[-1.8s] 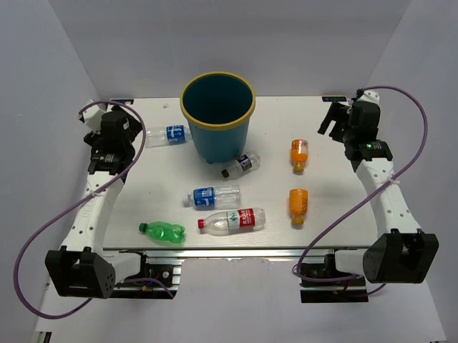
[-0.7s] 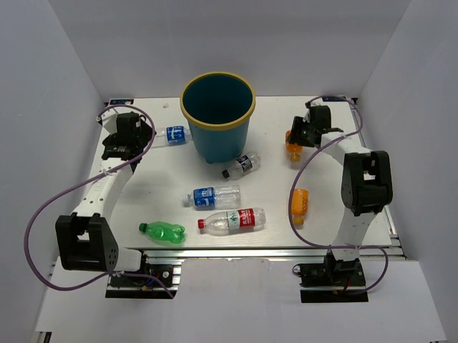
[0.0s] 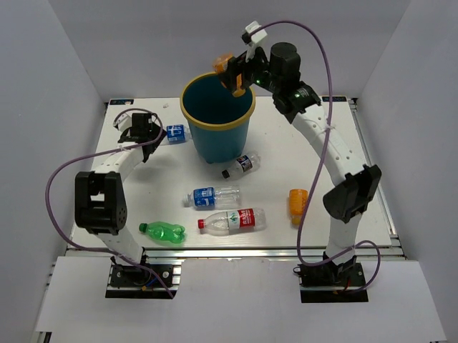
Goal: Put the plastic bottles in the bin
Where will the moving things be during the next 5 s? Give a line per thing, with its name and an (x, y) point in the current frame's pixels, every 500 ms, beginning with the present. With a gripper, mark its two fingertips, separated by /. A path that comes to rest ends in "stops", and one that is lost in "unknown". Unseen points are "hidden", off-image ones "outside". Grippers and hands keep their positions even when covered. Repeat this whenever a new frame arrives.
orange bottle: (298, 207) (298, 207) (298, 207) (298, 207) (298, 207) (297, 212) (296, 218) (287, 166) (250, 110) hidden hidden
clear bottle with blue label: (167, 135) (167, 135) (165, 137) (165, 101) (183, 76) (217, 106) (228, 118) stops
robot's left gripper: (147, 153)/(161, 135) (151, 146)/(161, 128) (154, 142)/(160, 129) (134, 109)/(140, 97) (180, 58)/(194, 52) (187, 78)/(210, 72) (161, 77)/(185, 68) (132, 122)/(153, 106) (131, 158)/(149, 139) (142, 214)/(159, 194) (154, 244)/(170, 223)
robot's right gripper: (217, 75)/(234, 62) (235, 84)/(254, 70) (271, 117)/(292, 108) (287, 134)/(310, 131) (289, 169)/(311, 168) (285, 191)/(306, 193) (286, 201)/(303, 203) (286, 172)/(302, 174) (225, 56)/(243, 49) (212, 81)/(231, 71) (233, 83)/(255, 70)

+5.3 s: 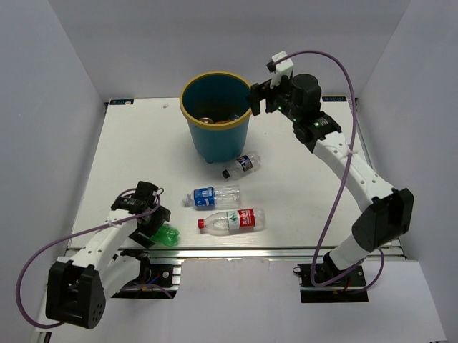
green bottle: (158, 233) (148, 195) (161, 113) (192, 100) (204, 114) (215, 117) (218, 119) (218, 119) (218, 119) (218, 119) hidden
clear bottle with blue label: (213, 197) (213, 197) (213, 197) (213, 197) (213, 197) (213, 197) (213, 198) (205, 186) (199, 128) (218, 72) (223, 113)
robot's left gripper: (153, 242)/(167, 221) (144, 202)/(152, 186) (136, 107)/(148, 93) (185, 94)/(200, 87) (188, 91)/(210, 84) (183, 88)/(205, 81) (144, 161)/(163, 145) (136, 182)/(155, 164) (131, 182)/(150, 164) (137, 182)/(156, 165) (143, 178)/(163, 162)
robot's right gripper: (247, 96)/(268, 85) (269, 101)/(293, 91) (289, 108)/(314, 102) (289, 122)/(313, 116) (281, 136)/(303, 125) (235, 191)/(242, 169) (208, 205)/(208, 183) (204, 197)/(205, 186) (179, 128)/(184, 110) (197, 78)/(211, 65) (209, 106)/(221, 85)

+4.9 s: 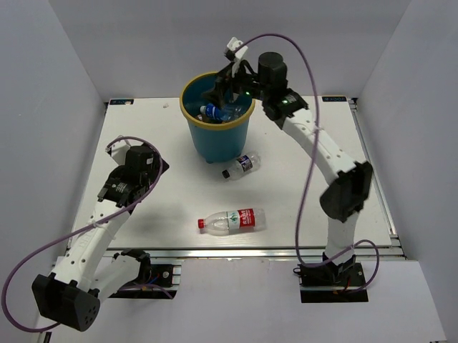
clear bottle with red label: (233, 220) (233, 220) (233, 222) (220, 187) (212, 144) (211, 117) (210, 94) stops
small clear bottle with black cap: (241, 165) (241, 165) (241, 165) (241, 165) (241, 165) (241, 165) (241, 165) (241, 165) (240, 164) (249, 168) (268, 108)
robot's left gripper: (142, 179)/(161, 162) (153, 172)/(172, 158) (156, 179)/(175, 165) (150, 176)/(169, 161) (140, 170)/(158, 153) (139, 167)/(156, 150) (145, 168)/(162, 152) (148, 171)/(165, 155) stops
robot's right gripper: (201, 95)/(214, 76) (229, 199)/(236, 176) (237, 228)/(240, 207) (226, 207)/(228, 194) (210, 85)/(221, 72) (213, 92)/(233, 76) (268, 141)/(290, 142) (253, 156)/(269, 167) (241, 157)/(254, 170) (245, 158)/(250, 165) (270, 101)/(280, 104)

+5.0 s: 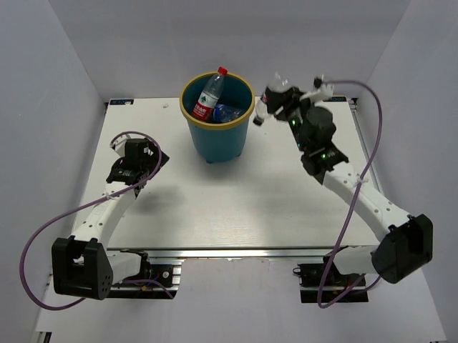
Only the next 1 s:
small clear bottle with black cap: (270, 99) (249, 109) (228, 118)
robot's left gripper: (148, 173)/(164, 157) (145, 174)/(161, 157) (134, 160)/(150, 142)
robot's right gripper: (268, 92)/(279, 94) (221, 78)/(242, 72) (261, 64)/(286, 60)

